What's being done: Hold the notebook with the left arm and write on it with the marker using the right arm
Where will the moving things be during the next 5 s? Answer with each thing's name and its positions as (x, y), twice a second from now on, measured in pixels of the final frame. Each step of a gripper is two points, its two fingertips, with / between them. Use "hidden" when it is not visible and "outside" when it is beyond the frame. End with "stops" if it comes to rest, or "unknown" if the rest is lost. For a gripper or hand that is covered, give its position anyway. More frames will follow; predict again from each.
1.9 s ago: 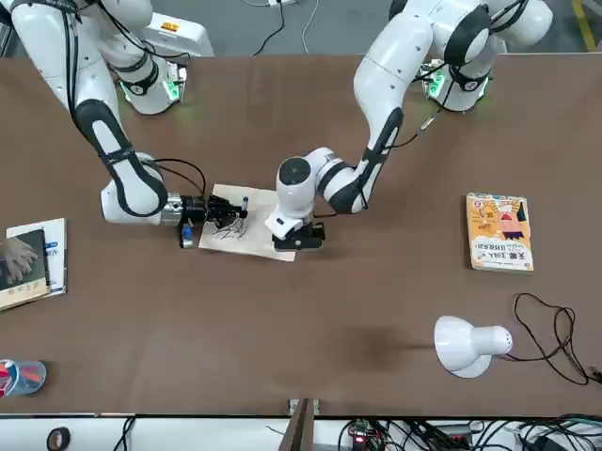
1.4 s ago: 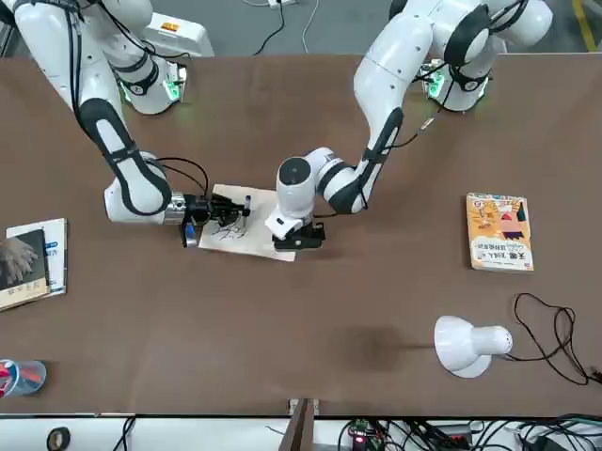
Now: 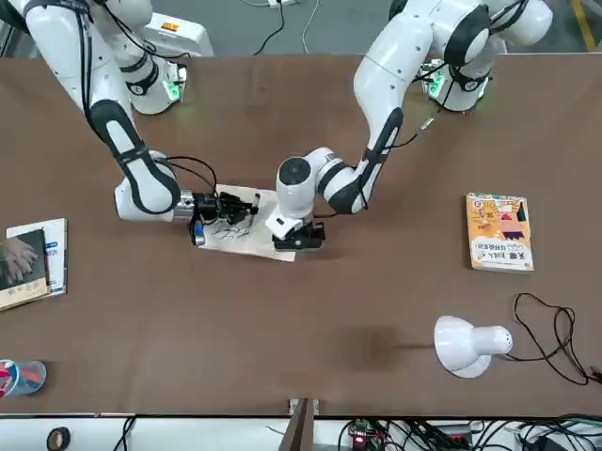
white marker pen: (253, 212) (255, 212) (255, 212) (249, 214) (240, 212) (221, 206) (192, 205) (163, 207) (136, 215) (112, 229) (98, 245)
left gripper: (257, 212)/(259, 207) (259, 212)/(261, 207) (259, 212)/(261, 207) (253, 215)/(255, 209) (244, 213)/(245, 208) (226, 206)/(226, 201) (197, 201)/(197, 197) (168, 203)/(168, 199) (141, 210)/(141, 205) (117, 223)/(117, 219) (104, 238)/(104, 234)

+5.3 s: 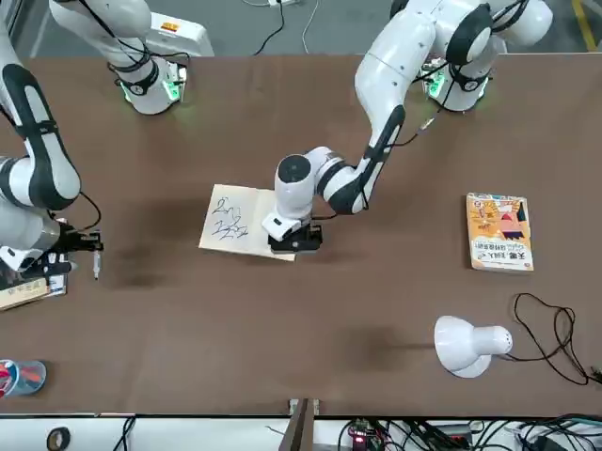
white marker pen: (97, 256) (100, 264) (103, 272) stops
left gripper: (103, 249)/(103, 244) (107, 257)/(106, 251) (110, 264)/(109, 258) (111, 263)/(110, 257) (111, 263)/(110, 257) (113, 264)/(112, 257) (115, 265)/(114, 258) (124, 264)/(124, 256) (128, 250)/(129, 240) (96, 226)/(99, 213) (65, 200)/(69, 188)
right gripper: (272, 251)/(270, 242) (287, 248)/(285, 239) (302, 244)/(301, 236) (342, 239)/(337, 229) (384, 235)/(376, 224) (435, 236)/(429, 228) (486, 237)/(482, 231) (517, 229)/(514, 219) (529, 205)/(526, 195) (534, 186)/(532, 176) (531, 179)/(530, 170)

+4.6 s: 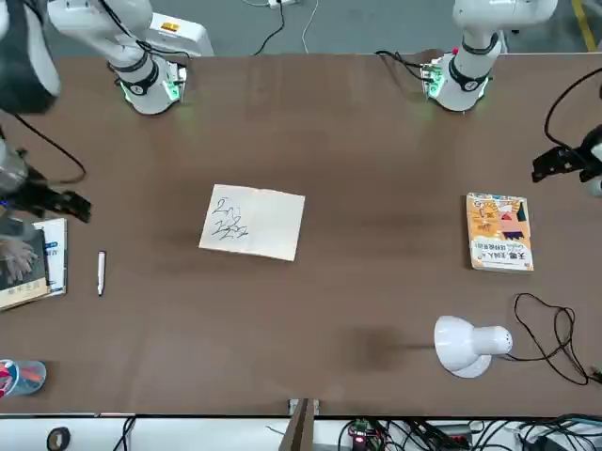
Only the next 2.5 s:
left gripper: (88, 221)/(91, 207) (60, 194)/(64, 183) (43, 181)/(48, 171) (46, 186)/(50, 176) (49, 191)/(53, 181) (49, 193)/(53, 184)

